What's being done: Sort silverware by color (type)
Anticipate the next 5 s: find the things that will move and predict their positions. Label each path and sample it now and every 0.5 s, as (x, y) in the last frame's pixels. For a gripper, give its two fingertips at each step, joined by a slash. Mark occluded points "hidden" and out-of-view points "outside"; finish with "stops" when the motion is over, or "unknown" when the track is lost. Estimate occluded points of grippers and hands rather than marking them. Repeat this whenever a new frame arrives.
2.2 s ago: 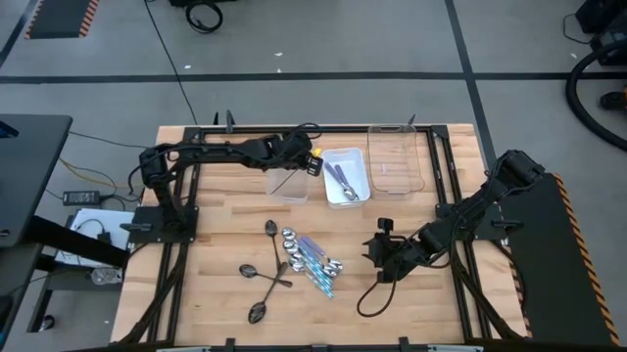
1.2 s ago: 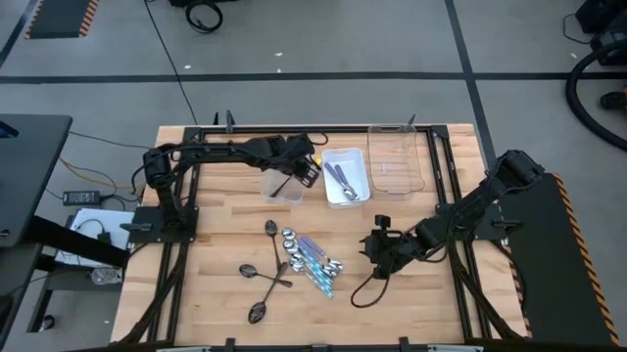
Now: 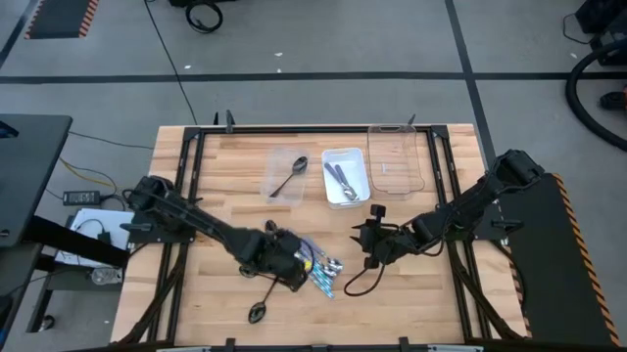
black spoon: (267, 295) (267, 295) (267, 295) (267, 295) (267, 295) (268, 287) (272, 265) (275, 236) (281, 206) (286, 176) (288, 166)
robot's left gripper: (288, 261)/(295, 268) (279, 277)/(286, 282) (273, 289)/(281, 293) (265, 292)/(273, 297) (267, 294)/(269, 295) (267, 285)/(268, 285) (270, 263)/(271, 264) (275, 240)/(276, 241) (280, 210)/(280, 211) (286, 178)/(287, 178) (282, 166)/(282, 167)
robot's right gripper: (351, 236)/(352, 228) (343, 234)/(344, 225) (340, 231)/(341, 223) (338, 233)/(338, 225) (339, 235)/(339, 226) (340, 236)/(340, 228) (343, 243)/(343, 234) (349, 248)/(349, 239) (352, 255)/(351, 247) stops

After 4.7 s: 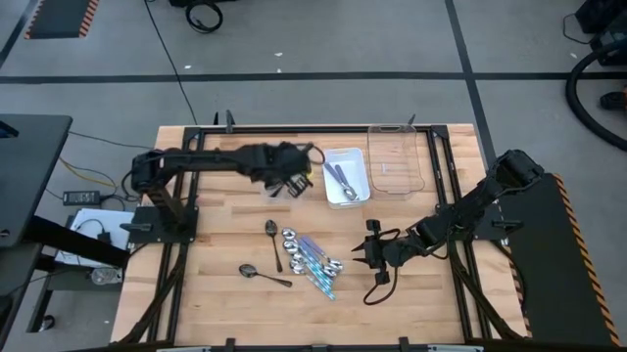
black spoon: (288, 164) (288, 167) (287, 172) (286, 176) stops
robot's left gripper: (286, 168)/(287, 169) (283, 170)/(284, 170) (287, 174)/(287, 175) (281, 178)/(283, 179) (279, 175)/(285, 180) (287, 184)/(293, 190) (294, 226)/(298, 234) (290, 253)/(293, 262) (286, 269)/(288, 278) (273, 269)/(273, 278) (262, 268)/(261, 277)

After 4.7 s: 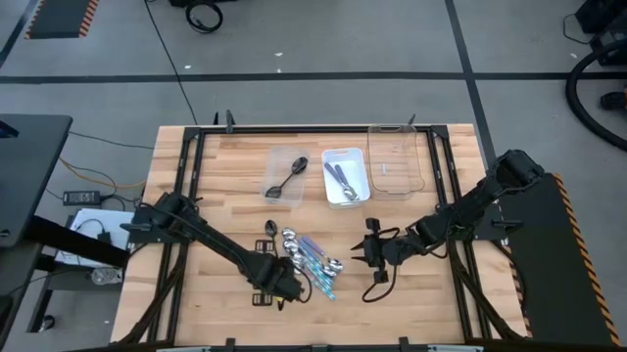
black spoon: hidden hidden hidden (269, 270) (278, 258) (286, 222) (289, 184) (287, 175) (287, 181) stops
black spoon: (274, 243) (274, 238) (274, 233) stops
robot's left gripper: (264, 267)/(264, 276) (262, 268)/(261, 277) (262, 271)/(262, 275) (270, 279)/(270, 279) (277, 269)/(278, 270) (285, 224)/(286, 224) (293, 184)/(293, 184) (285, 171)/(286, 172) (280, 178)/(283, 181) (294, 176)/(300, 183) (309, 215)/(313, 225)
robot's right gripper: (352, 257)/(351, 250) (351, 257)/(350, 250) (350, 256)/(349, 249) (346, 254)/(345, 247) (344, 256)/(342, 248) (346, 260)/(344, 252) (350, 266)/(349, 258) (355, 268)/(354, 260) (357, 269)/(357, 261) (356, 263)/(356, 256) (351, 251)/(351, 244)

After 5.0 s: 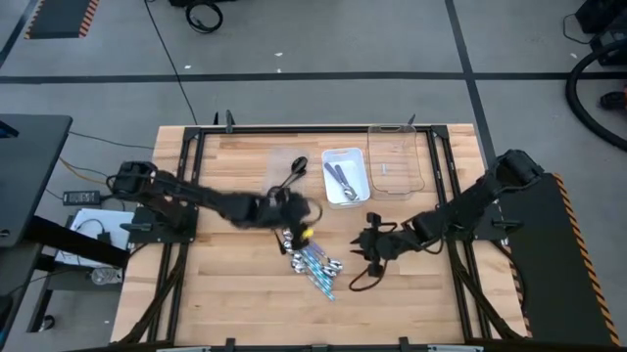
purple-handled spoon: (322, 253) (322, 253) (322, 253) (322, 253) (325, 251) (329, 247) (333, 242) (338, 238) (345, 213) (363, 187) (380, 164)
robot's left gripper: (309, 215)/(313, 225) (296, 237)/(300, 247) (297, 232)/(301, 242) (290, 233)/(293, 243) (284, 236)/(287, 247) (282, 241)/(284, 252) (283, 228)/(286, 238) (288, 236)/(291, 247) (285, 248)/(287, 259) (286, 245)/(288, 256) (289, 229)/(292, 240)
robot's right gripper: (351, 251)/(351, 244) (343, 244)/(344, 237) (334, 250)/(335, 243) (316, 255)/(318, 248) (321, 252)/(324, 242) (325, 252)/(327, 246) (326, 249)/(327, 246) (335, 236)/(336, 234) (341, 215)/(342, 212) (359, 184)/(361, 182) (383, 159)/(385, 157)

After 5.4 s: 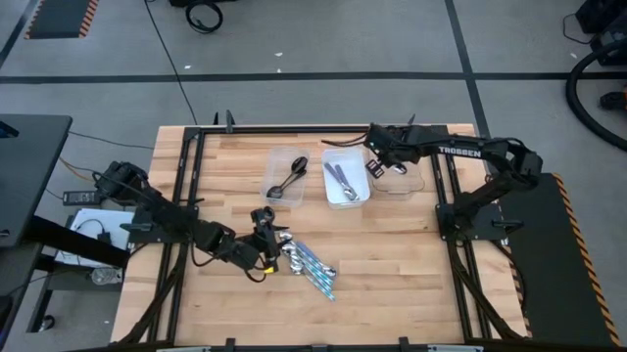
purple-handled spoon: (385, 157) (354, 164) (347, 178) (353, 181) stops
turquoise patterned spoon: (312, 280) (312, 280) (312, 280) (312, 280) (312, 280) (312, 280) (312, 280) (312, 280) (313, 279) (317, 275) (322, 272)
robot's left gripper: (289, 228)/(292, 239) (286, 237)/(290, 247) (285, 242)/(288, 252) (293, 235)/(295, 246) (295, 220)/(298, 230) (302, 232)/(302, 243) (300, 248)/(299, 259) (294, 255)/(293, 266) (285, 253)/(284, 262) (276, 261)/(274, 270) (276, 260)/(274, 270)
robot's right gripper: (385, 156)/(387, 154) (349, 164)/(350, 162) (344, 179)/(346, 177) (342, 183)/(348, 177) (338, 190)/(345, 181) (332, 218)/(339, 207) (330, 237)/(335, 226) (316, 264)/(321, 251) (313, 280)/(318, 266) (313, 286)/(318, 274) (333, 273)/(336, 264)

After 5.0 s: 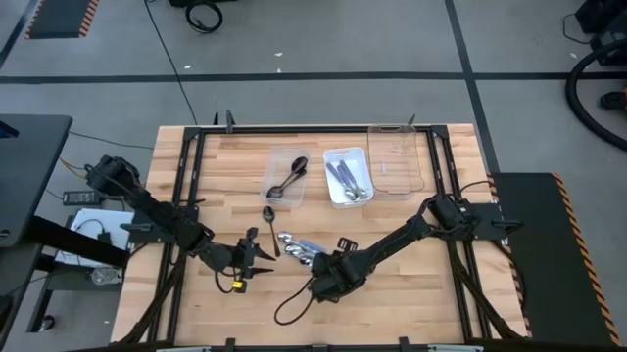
turquoise patterned spoon: (322, 272) (325, 273) (327, 273) (329, 274) (329, 278) (330, 258) (336, 222) (359, 183) (388, 154) (398, 152) (397, 155)
robot's left gripper: (276, 260)/(274, 270) (275, 261)/(274, 270) (272, 267)/(271, 277) (271, 269)/(269, 279) (268, 274)/(266, 283) (268, 267)/(268, 276) (271, 258)/(272, 267) (271, 256)/(272, 264) (270, 254)/(271, 263) (272, 243)/(274, 252) (275, 232)/(278, 241)
robot's right gripper: (333, 273)/(336, 264) (339, 277)/(341, 267) (349, 284)/(350, 274) (350, 287)/(350, 281) (350, 283)/(350, 281) (348, 263)/(348, 261) (354, 225)/(354, 224) (375, 193)/(376, 191) (401, 169)/(402, 168) (409, 171)/(410, 170) (402, 177)/(403, 177)

